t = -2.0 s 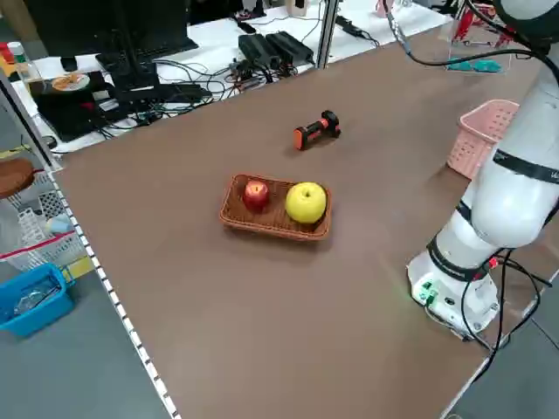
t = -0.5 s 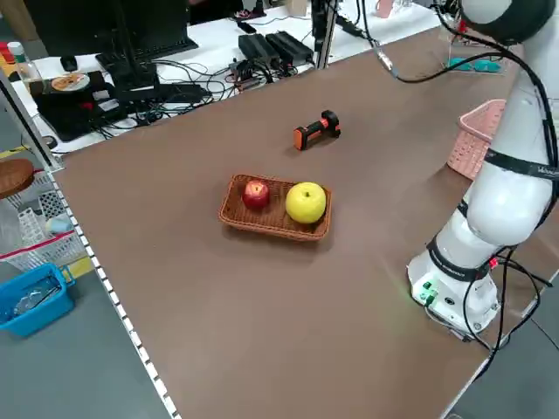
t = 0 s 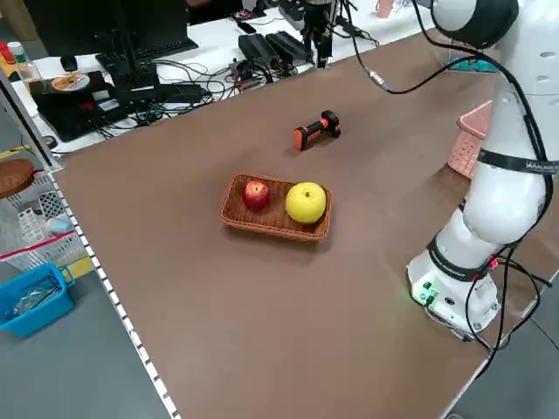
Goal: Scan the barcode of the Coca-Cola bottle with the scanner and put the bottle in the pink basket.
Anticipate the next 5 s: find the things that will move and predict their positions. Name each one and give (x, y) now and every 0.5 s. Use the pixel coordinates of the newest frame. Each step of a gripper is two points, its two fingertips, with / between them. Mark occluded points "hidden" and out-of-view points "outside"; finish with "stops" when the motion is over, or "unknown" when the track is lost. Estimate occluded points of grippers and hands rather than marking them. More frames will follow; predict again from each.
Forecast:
black and orange barcode scanner: (317, 130) (317, 130) (317, 130) (317, 130) (317, 130) (317, 130) (317, 130) (317, 130) (317, 126) (319, 115) (326, 102)
left gripper: (308, 58)/(321, 68) (309, 78)/(324, 92) (310, 94)/(326, 110) (310, 103)/(329, 120) (309, 112)/(331, 131) (309, 115)/(331, 134) (308, 118)/(329, 136) (311, 123)/(324, 135) (314, 123)/(321, 130) (317, 113)/(323, 120) (323, 99)/(330, 106)

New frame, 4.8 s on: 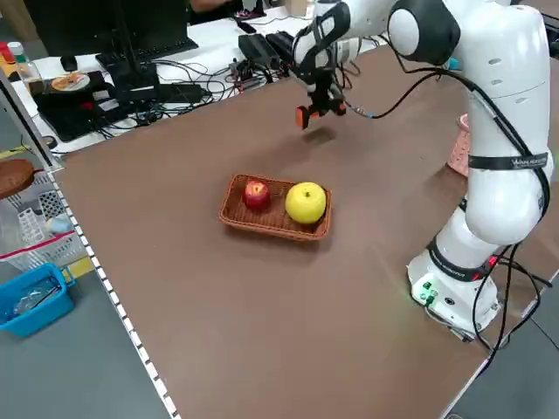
black and orange barcode scanner: (321, 109) (335, 91) (348, 74) (362, 56) (361, 55) (359, 54) stops
red Coca-Cola bottle: hidden hidden hidden (422, 46) (411, 51) (400, 54) (393, 51) (389, 48) (387, 46) stops
left gripper: (318, 107)/(324, 113) (332, 88)/(338, 95) (346, 70)/(353, 77) (360, 52)/(367, 58) (358, 51)/(364, 58) (356, 51)/(362, 58) stops
right gripper: outside outside outside outside outside (410, 41)/(416, 47) (406, 37)/(411, 44) (404, 34)/(409, 41) stops

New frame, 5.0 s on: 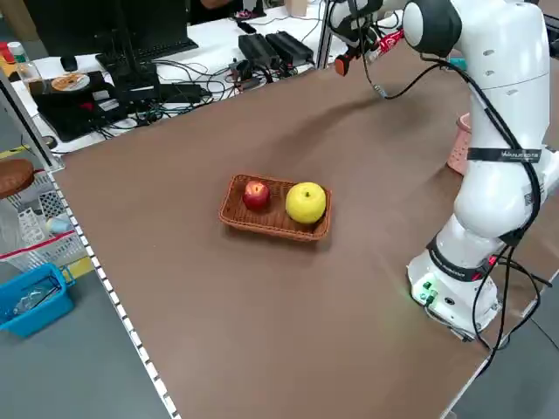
black and orange barcode scanner: (356, 53) (346, 68) (337, 82) (327, 96) (325, 107) (323, 117) (321, 127) stops
left gripper: (354, 50)/(360, 57) (344, 64)/(350, 72) (333, 79)/(339, 86) (323, 93)/(329, 101) (321, 104)/(328, 111) (320, 114)/(326, 122) (318, 124)/(325, 132) (318, 125)/(325, 133) (318, 125)/(326, 134) (315, 123)/(329, 135) (311, 119)/(329, 133)
right gripper: (403, 31)/(408, 38) outside outside outside outside outside (524, 66)/(533, 68) outside outside outside outside

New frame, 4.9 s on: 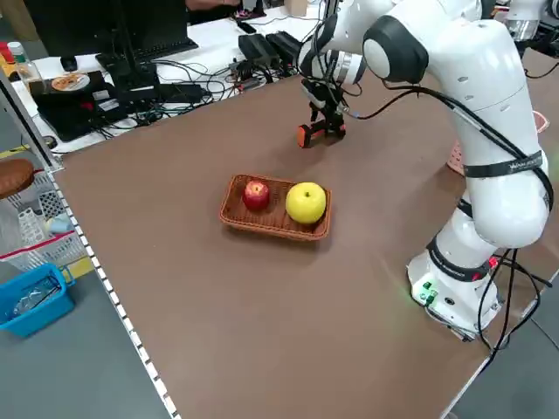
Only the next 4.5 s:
left gripper: (313, 121)/(332, 135) (303, 108)/(316, 124) (293, 94)/(300, 112) (269, 88)/(271, 104) (266, 64)/(268, 78) (268, 36)/(270, 48) (270, 9)/(273, 17) (271, 11)/(274, 20) (271, 13)/(275, 23) (272, 15)/(276, 24)

